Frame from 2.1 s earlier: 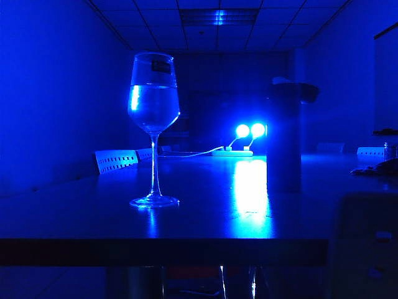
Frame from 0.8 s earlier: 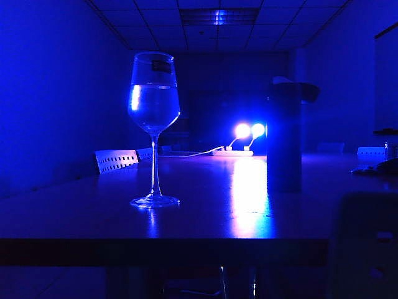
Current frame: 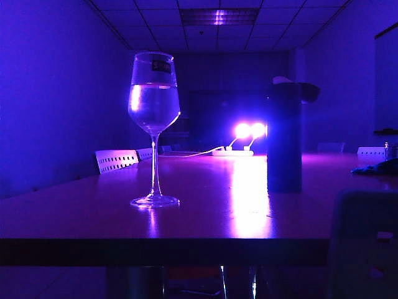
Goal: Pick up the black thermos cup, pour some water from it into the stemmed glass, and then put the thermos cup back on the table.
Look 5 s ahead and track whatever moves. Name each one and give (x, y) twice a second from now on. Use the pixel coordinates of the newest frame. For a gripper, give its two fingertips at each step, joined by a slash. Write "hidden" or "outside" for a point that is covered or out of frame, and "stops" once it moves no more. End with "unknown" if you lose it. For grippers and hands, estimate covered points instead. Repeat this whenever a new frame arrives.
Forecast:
black thermos cup: (285, 137) (285, 137) (285, 137) (285, 137) (285, 137) (285, 137) (284, 137) (283, 137) (282, 136) (275, 99) (259, 68)
robot's left gripper: outside outside (101, 11)/outside (128, 16)/outside (146, 4)/outside (150, 18)/outside (163, 40)/(196, 19) (163, 37)/(197, 15) (158, 33)/(192, 12) (133, 45)/(170, 29) (87, 11)/outside
robot's right gripper: outside outside (304, 43)/(342, 49) (284, 83)/(320, 87) (277, 106)/(312, 108) (266, 114)/(300, 115) (262, 118)/(295, 120) (266, 121)/(291, 122) (266, 120)/(290, 121) (259, 83)/(282, 86) (240, 50)/(263, 51)

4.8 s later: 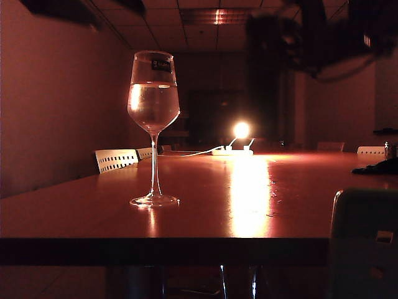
black thermos cup: (263, 76) (251, 55) (234, 50) (221, 51) (216, 47) (213, 42) (207, 44) (203, 47) (203, 45) (203, 32) (203, 27)
robot's left gripper: (103, 26)/(144, 12) (65, 9)/outside (73, 28)/(116, 16) (81, 40)/(125, 32) (81, 52)/(125, 45) (89, 35)/(133, 25) (88, 42)/(131, 34) (88, 43)/(131, 36) (88, 51)/(131, 45) stops
robot's right gripper: (248, 60)/(271, 62) (234, 41)/(258, 41) (211, 32)/(233, 26) (200, 42)/(219, 28) (202, 44)/(216, 22) (195, 38)/(207, 13) (189, 38)/(198, 9) (189, 57)/(193, 26) (192, 58)/(193, 25) (192, 42)/(193, 8) (191, 40)/(190, 4)

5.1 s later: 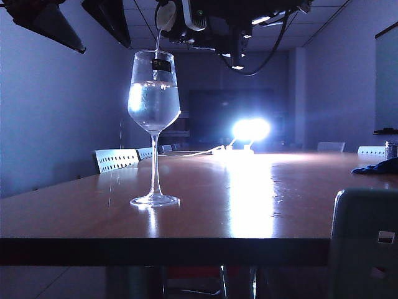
black thermos cup: (203, 27) (203, 26) (203, 25) (203, 24) (203, 23) (203, 22) (203, 22) (203, 22) (203, 21) (203, 27) (219, 21)
robot's right gripper: (191, 40)/(190, 4) (192, 40)/(189, 4) (192, 40)/(190, 4) (192, 39)/(190, 2) (192, 38)/(189, 1) (192, 38)/(189, 1) (192, 38)/(189, 1) (192, 38)/(189, 1) (193, 38)/(189, 0) (189, 36)/(193, 2) (190, 9)/outside

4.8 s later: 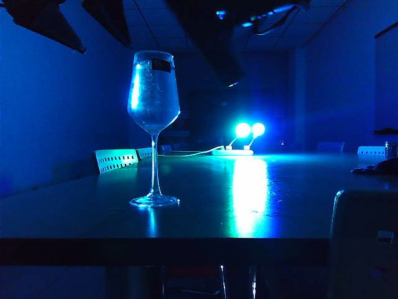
black thermos cup: (206, 29) (240, 6) (276, 44) (297, 90) (302, 132) (301, 134) stops
robot's left gripper: (87, 51)/(130, 45) (87, 51)/(130, 45) (91, 45)/(134, 38) (91, 44)/(133, 38) (91, 44)/(133, 38) (90, 45)/(133, 39) (90, 45)/(133, 40) (85, 33)/(128, 26) outside outside outside
robot's right gripper: (187, 30)/(201, 6) outside outside (290, 74)/(322, 76) (285, 114)/(315, 115) (284, 117)/(314, 118) (278, 117)/(319, 118) (289, 101)/(332, 103) (320, 0)/(367, 10) outside outside

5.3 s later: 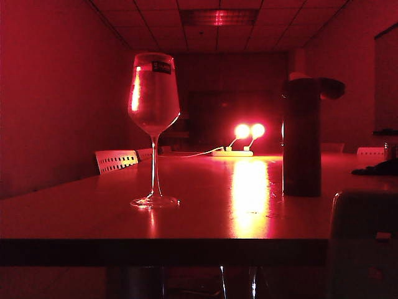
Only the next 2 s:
robot's left gripper: outside outside/(14, 51) outside outside outside
robot's right gripper: outside (395, 40)/outside outside outside outside

